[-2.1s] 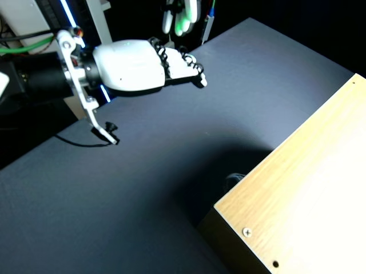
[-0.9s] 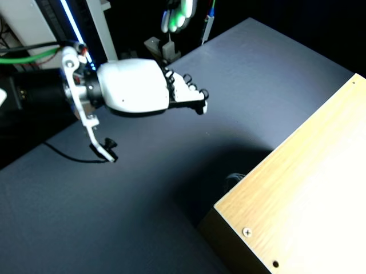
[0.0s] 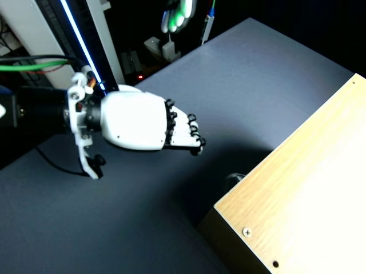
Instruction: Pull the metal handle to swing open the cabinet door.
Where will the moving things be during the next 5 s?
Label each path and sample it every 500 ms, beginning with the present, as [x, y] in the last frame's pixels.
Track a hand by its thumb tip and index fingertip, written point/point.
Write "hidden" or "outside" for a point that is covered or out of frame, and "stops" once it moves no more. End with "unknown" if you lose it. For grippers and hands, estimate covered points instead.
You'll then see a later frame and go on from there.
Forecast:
left robot hand: [165, 105]/[194, 124] [173, 107]/[209, 134] [181, 116]/[212, 152] [188, 130]/[214, 169] [192, 151]/[214, 185] [198, 166]/[218, 196] [204, 166]/[225, 195] [208, 157]/[229, 188] [214, 157]/[234, 186] [217, 154]/[235, 183] [213, 146]/[231, 176]
right robot hand: [166, 26]/[164, 32] [162, 21]/[157, 26] [163, 21]/[157, 26] stops

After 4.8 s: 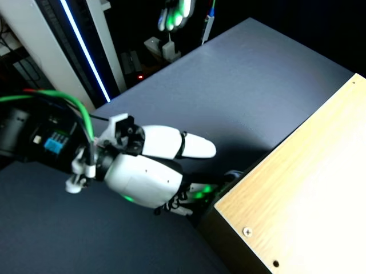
brown cabinet door with metal handle: [255, 166] [252, 160] [247, 152] [245, 148] [243, 145] stops
left robot hand: [216, 151]/[234, 180] [208, 139]/[227, 171] [201, 127]/[212, 161] [197, 122]/[206, 156] [192, 118]/[200, 152] [180, 118]/[193, 152] [168, 119]/[186, 152] [158, 129]/[178, 162] [147, 142]/[169, 176] [140, 162]/[160, 196] [151, 170]/[172, 208]
right robot hand: [165, 24]/[161, 30] [162, 20]/[156, 25] [160, 17]/[152, 21] [160, 18]/[154, 23] [161, 19]/[155, 24] [162, 19]/[156, 25] [162, 20]/[157, 25] stops

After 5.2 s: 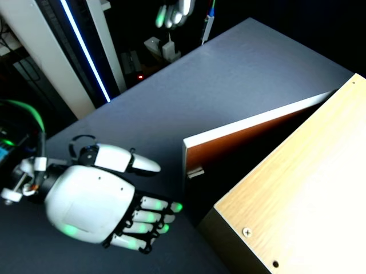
brown cabinet door with metal handle: [242, 144] [242, 144] [242, 144] [241, 140] [239, 124] [239, 124] [239, 123] [240, 119] [240, 115] [241, 112] [243, 108]
left robot hand: [160, 169]/[182, 208] [170, 168]/[193, 211] [175, 158]/[203, 202] [170, 142]/[200, 182] [168, 132]/[197, 168] [166, 126]/[197, 158] [165, 115]/[199, 143] [166, 107]/[201, 133] [167, 102]/[201, 125] [168, 98]/[202, 119] [170, 88]/[205, 107]

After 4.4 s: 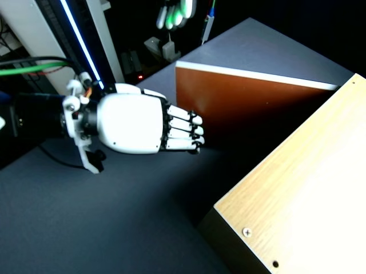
brown cabinet door with metal handle: [241, 112] [242, 109] [244, 105] [246, 102] [248, 99] [252, 95] [255, 92] [257, 91] stops
left robot hand: [168, 100]/[202, 121] [169, 90]/[204, 109] [171, 80]/[206, 98] [173, 70]/[209, 86] [173, 66]/[207, 79] [178, 59]/[210, 70] [186, 58]/[217, 68] [192, 57]/[221, 66] [194, 56]/[222, 64] [191, 59]/[223, 69] [188, 65]/[226, 78]

